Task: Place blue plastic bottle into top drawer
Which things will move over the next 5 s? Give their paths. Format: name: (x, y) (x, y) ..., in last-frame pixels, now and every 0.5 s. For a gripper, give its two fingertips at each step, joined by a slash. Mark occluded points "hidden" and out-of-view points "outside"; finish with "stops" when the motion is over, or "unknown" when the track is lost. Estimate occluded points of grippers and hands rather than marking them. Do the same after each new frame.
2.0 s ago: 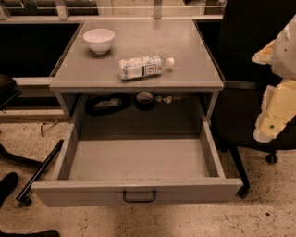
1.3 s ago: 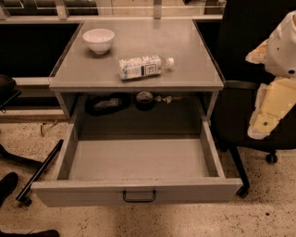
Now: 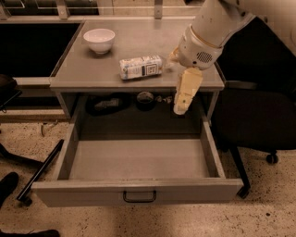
robot gripper: (170, 56)/(179, 112) (164, 50)/(173, 104) (154, 37)/(161, 88) (148, 27)/(153, 78) (143, 27)/(147, 75) (139, 31)/(142, 76) (140, 35)/(142, 78) (144, 35)/(145, 78) (144, 42)/(145, 80) (142, 51)/(144, 80) (143, 53)/(144, 75)

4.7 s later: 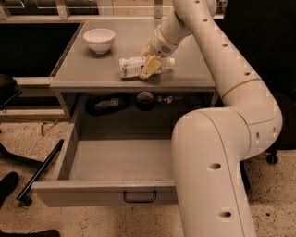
plastic bottle with blue and white label: (145, 66) (146, 63) (153, 57) (163, 58) (173, 79) (167, 94) (161, 110) (156, 127) (152, 145) (145, 141) (142, 140)
robot gripper: (142, 54)/(143, 77) (144, 52)/(145, 74) (150, 44)/(152, 69) (159, 44)/(162, 72) (168, 64)/(173, 93) (163, 80)/(168, 108) (157, 97)/(164, 123) (151, 114)/(161, 139) (146, 132)/(158, 156) (142, 129)/(150, 152) (139, 130)/(143, 151)

